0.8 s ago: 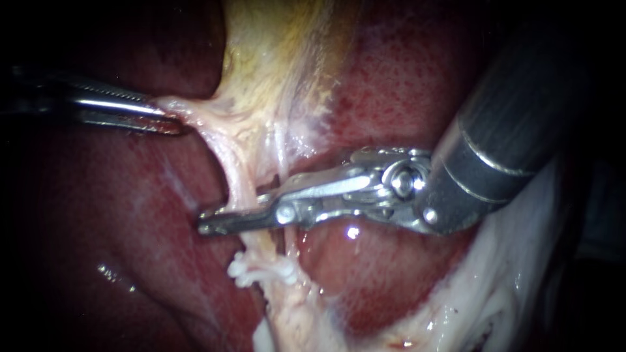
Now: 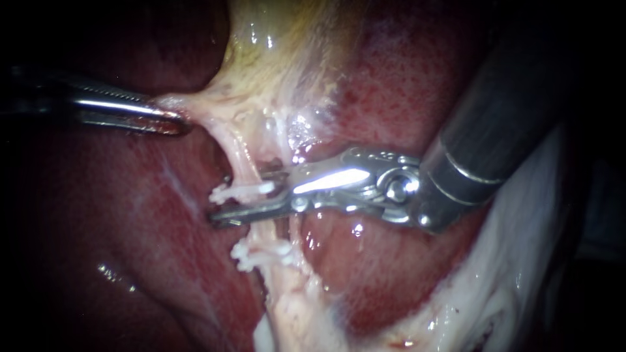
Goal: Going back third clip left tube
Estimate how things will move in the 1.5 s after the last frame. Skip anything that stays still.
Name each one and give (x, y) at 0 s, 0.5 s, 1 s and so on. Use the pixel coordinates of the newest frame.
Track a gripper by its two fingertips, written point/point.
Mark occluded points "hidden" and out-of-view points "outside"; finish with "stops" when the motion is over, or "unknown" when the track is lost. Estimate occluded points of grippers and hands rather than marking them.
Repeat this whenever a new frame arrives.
right gripper: (220, 189)/(211, 219) (295, 172)/(288, 226) (347, 167)/(343, 232) (377, 168)/(377, 236)

